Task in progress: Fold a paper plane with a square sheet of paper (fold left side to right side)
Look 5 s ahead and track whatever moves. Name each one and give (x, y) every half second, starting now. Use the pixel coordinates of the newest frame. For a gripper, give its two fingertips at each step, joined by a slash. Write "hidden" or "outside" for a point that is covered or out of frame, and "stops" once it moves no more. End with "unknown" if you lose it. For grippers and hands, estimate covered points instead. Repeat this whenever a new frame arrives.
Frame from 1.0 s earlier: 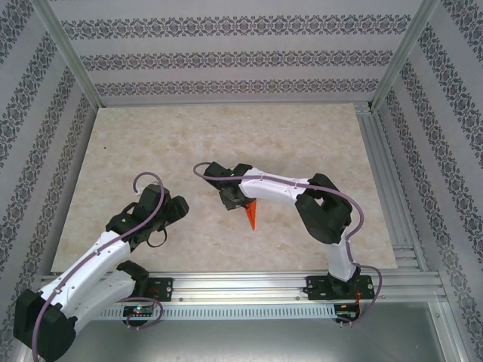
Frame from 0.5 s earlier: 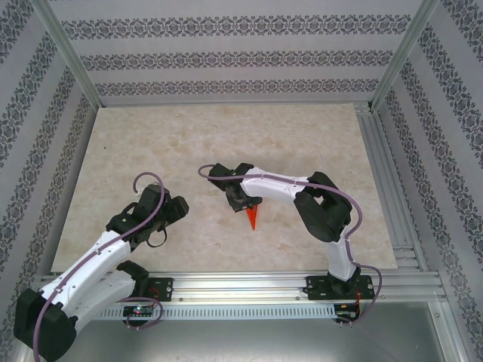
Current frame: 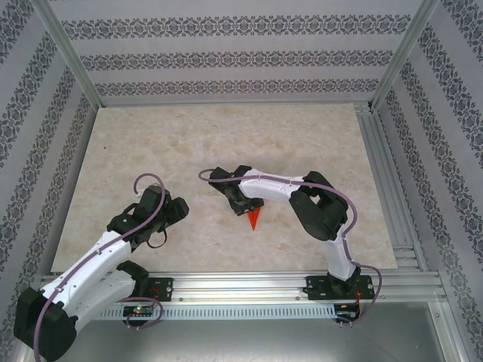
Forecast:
orange paper plane: (251, 199) (253, 199) (256, 196) (265, 187) (269, 162) (265, 163) (263, 169) stops
robot's left gripper: (166, 216)/(183, 207) (166, 217)/(183, 207) (166, 217)/(183, 207) (163, 217)/(187, 206) (163, 217)/(187, 206) (163, 217)/(188, 207) (163, 217)/(188, 207) (164, 217)/(188, 207) (164, 217)/(188, 207) (168, 218)/(193, 209) (164, 199)/(190, 191)
robot's right gripper: (245, 209)/(256, 205) (247, 209)/(256, 206) (253, 208)/(257, 207) (264, 201)/(264, 201) (274, 160)/(274, 160) (265, 176)/(265, 176) (263, 180)/(267, 180) (260, 179)/(266, 179) (261, 180)/(266, 180) (261, 176)/(268, 176) (272, 156)/(282, 155)

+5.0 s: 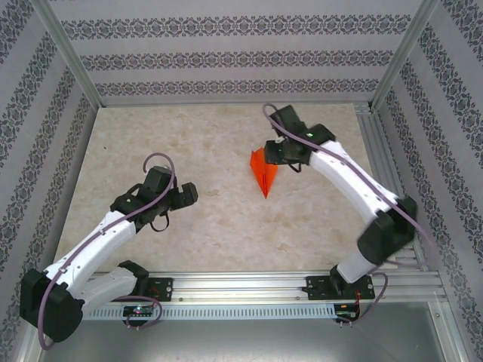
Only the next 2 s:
robot's left gripper: (165, 201)/(191, 193) (133, 168)/(164, 162) (126, 178)/(156, 175) (129, 175)/(158, 172) (140, 171)/(167, 170)
robot's right gripper: (269, 157)/(279, 156) (322, 161)/(347, 167) (333, 174)/(359, 183) (321, 161)/(347, 165) (321, 157)/(347, 161)

